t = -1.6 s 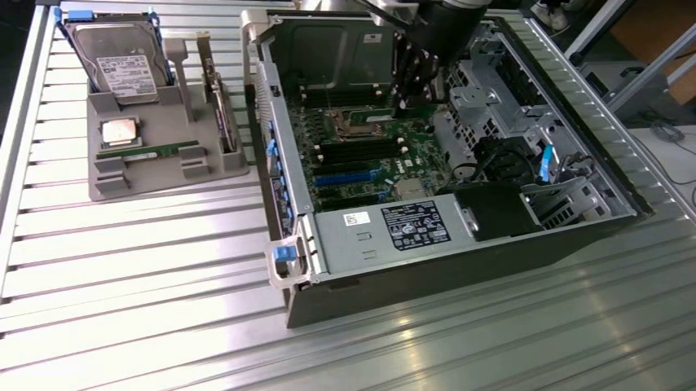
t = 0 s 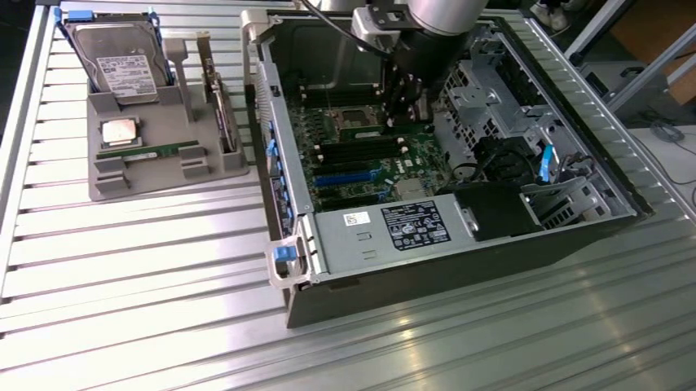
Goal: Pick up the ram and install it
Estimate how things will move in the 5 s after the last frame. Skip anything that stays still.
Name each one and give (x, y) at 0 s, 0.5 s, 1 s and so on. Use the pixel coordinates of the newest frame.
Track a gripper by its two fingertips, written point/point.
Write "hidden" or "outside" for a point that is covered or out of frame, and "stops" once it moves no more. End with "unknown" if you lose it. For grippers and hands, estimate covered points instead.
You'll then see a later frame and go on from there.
green RAM stick: (381, 131) (378, 134) (375, 136) (372, 139) (370, 140) (368, 141) (367, 143) (366, 144) stops
black robot gripper: (386, 131)/(386, 126) (383, 134)/(383, 128) (381, 136)/(381, 131) (378, 139)/(378, 133) (375, 140)/(375, 135) (373, 141)/(373, 136) (372, 142)/(372, 136) (372, 143)/(372, 137) stops

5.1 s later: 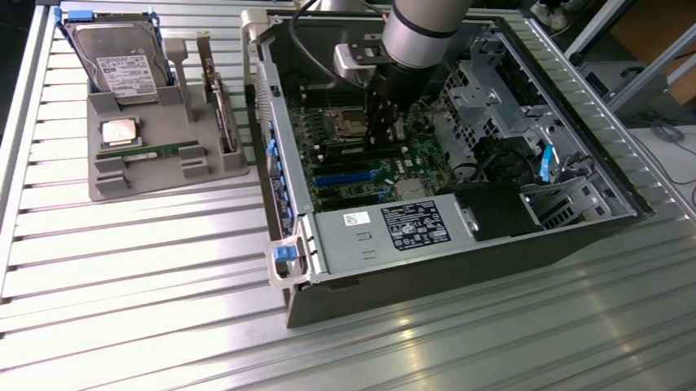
black robot gripper: (369, 147)/(369, 141) (369, 147)/(369, 141) (369, 147)/(369, 141) (369, 147)/(369, 141) (369, 147)/(369, 142) (369, 148)/(369, 143) (369, 148)/(369, 143) (370, 148)/(370, 143) (374, 145)/(374, 139) (378, 141)/(378, 135) (382, 138)/(382, 131)

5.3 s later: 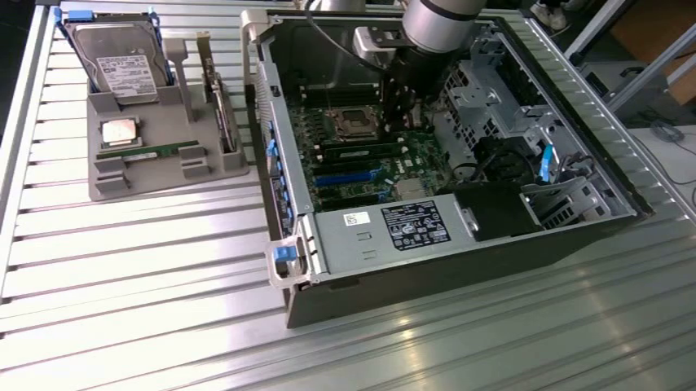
black robot gripper: (385, 136)/(385, 129) (397, 135)/(397, 129) (408, 133)/(408, 128) (418, 131)/(418, 127) (427, 122)/(427, 117) (433, 114)/(433, 110) (430, 115)/(430, 111) (427, 116)/(427, 112) (423, 118)/(423, 114) (415, 124)/(415, 119) (413, 127)/(413, 122)

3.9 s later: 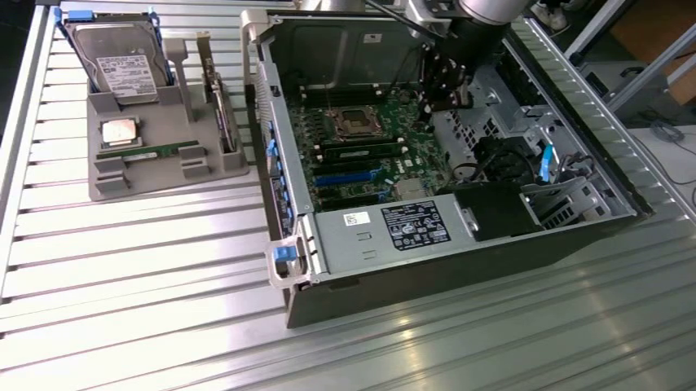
black robot gripper: (424, 117)/(424, 113) (417, 123)/(417, 118) (413, 126)/(413, 122) (411, 129)/(411, 125) (408, 133)/(408, 129) (406, 137)/(406, 133) (405, 139)/(405, 134) (405, 138)/(405, 133) (406, 137)/(406, 133) (392, 138)/(392, 133) (378, 138)/(378, 134)

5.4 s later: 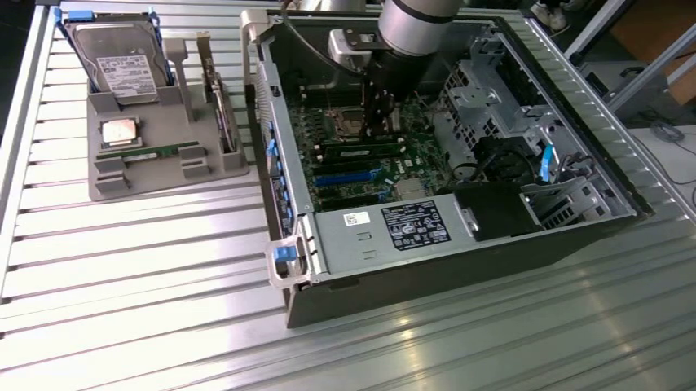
black robot gripper: (367, 139)/(367, 135) (360, 140)/(360, 136) (353, 141)/(353, 137) (347, 142)/(347, 138) stops

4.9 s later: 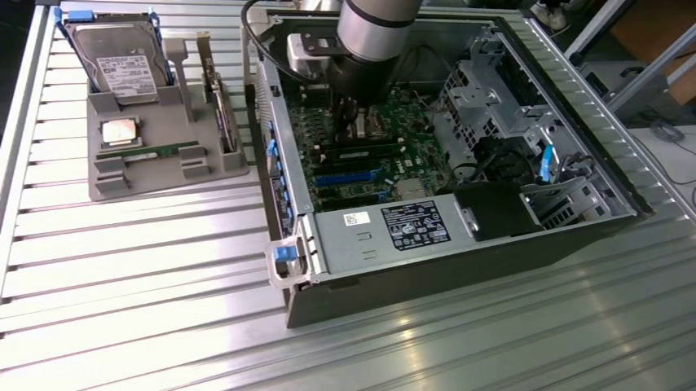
black robot gripper: (338, 148)/(338, 143) (359, 143)/(359, 139) (378, 141)/(378, 136) (397, 140)/(397, 135) (414, 138)/(414, 134) (429, 136)/(429, 131) (436, 127)/(436, 122) stops

